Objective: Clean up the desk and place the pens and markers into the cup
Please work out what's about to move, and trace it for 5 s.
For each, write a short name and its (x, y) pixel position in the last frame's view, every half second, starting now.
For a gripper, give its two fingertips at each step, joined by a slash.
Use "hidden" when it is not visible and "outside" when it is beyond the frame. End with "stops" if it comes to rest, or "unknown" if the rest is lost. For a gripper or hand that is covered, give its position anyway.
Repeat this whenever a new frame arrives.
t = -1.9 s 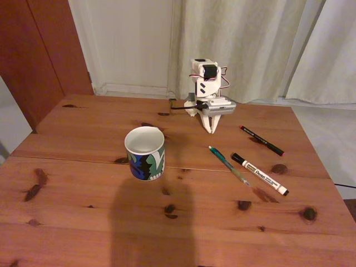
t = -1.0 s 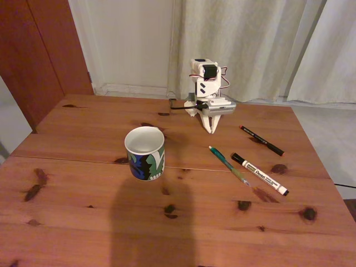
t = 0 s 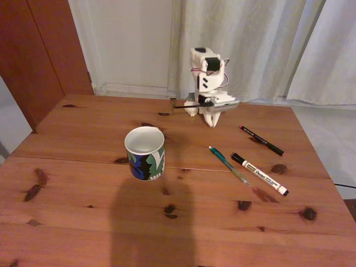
black pen with red ends: (262, 141) (262, 141) (262, 141) (262, 141) (262, 141) (262, 141) (262, 141) (262, 141) (261, 141) (269, 143) (249, 133)
gripper: (213, 127)/(213, 127) (234, 121)/(234, 121) (254, 119)/(254, 119) (261, 127)/(261, 127) (256, 129)/(253, 132) (259, 131)/(255, 135) (258, 136)/(255, 140) (255, 138)/(252, 142) (253, 137)/(251, 139) (257, 141)/(256, 142) (249, 144)/(247, 144)

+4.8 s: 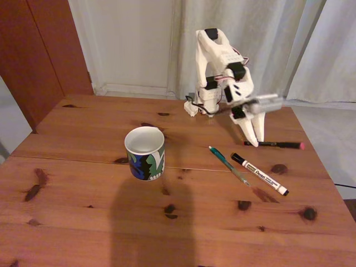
black pen with red ends: (274, 145) (211, 116) (174, 107) (154, 113) (135, 118) (129, 128) (133, 141) (135, 149) stops
gripper: (261, 147)/(260, 148) (215, 134)/(212, 134) (159, 116)/(157, 115) (151, 139)/(149, 138) (137, 137)/(135, 136) (131, 135)/(126, 132) (138, 138)/(127, 133) (202, 147)/(199, 147) (234, 145)/(233, 145) (242, 154)/(240, 155) (241, 164)/(235, 166)

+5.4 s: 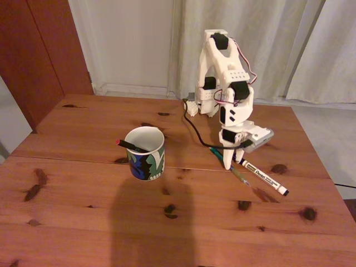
teal translucent pen: (229, 165) (228, 165) (227, 166) (204, 150) (179, 133) (151, 117) (132, 120) (135, 147) stops
gripper: (237, 166)/(230, 169) (231, 168)/(223, 171) (227, 168)/(225, 168) (221, 163)/(219, 163) (178, 141)/(175, 141) (151, 123)/(149, 123) (133, 125)/(131, 124) (136, 131)/(127, 127) (195, 149)/(194, 149) (243, 151)/(243, 151) (268, 150)/(268, 150)

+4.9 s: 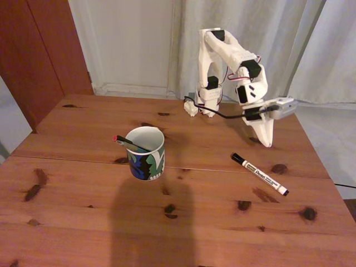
white marker with black cap: (260, 174) (260, 174) (260, 174) (256, 174) (239, 169) (219, 159) (186, 136) (149, 121) (130, 107) (122, 109) (124, 121)
gripper: (269, 149)/(269, 149) (265, 162)/(259, 165) (258, 167)/(252, 170) (254, 170)/(252, 171) (229, 177)/(229, 177) (209, 166)/(208, 166) (183, 145)/(183, 145) (149, 134)/(149, 134) (132, 124)/(132, 124) (125, 129)/(125, 129) (124, 127)/(119, 125)

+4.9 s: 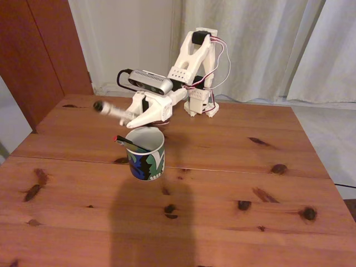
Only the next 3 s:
white marker with black cap: (119, 113) (146, 151) stops
gripper: (125, 127)/(121, 126) (124, 128)/(118, 125) (156, 128)/(156, 128) (196, 135)/(196, 135) (205, 137)/(205, 137) (206, 134)/(206, 134) (206, 134)/(206, 134)

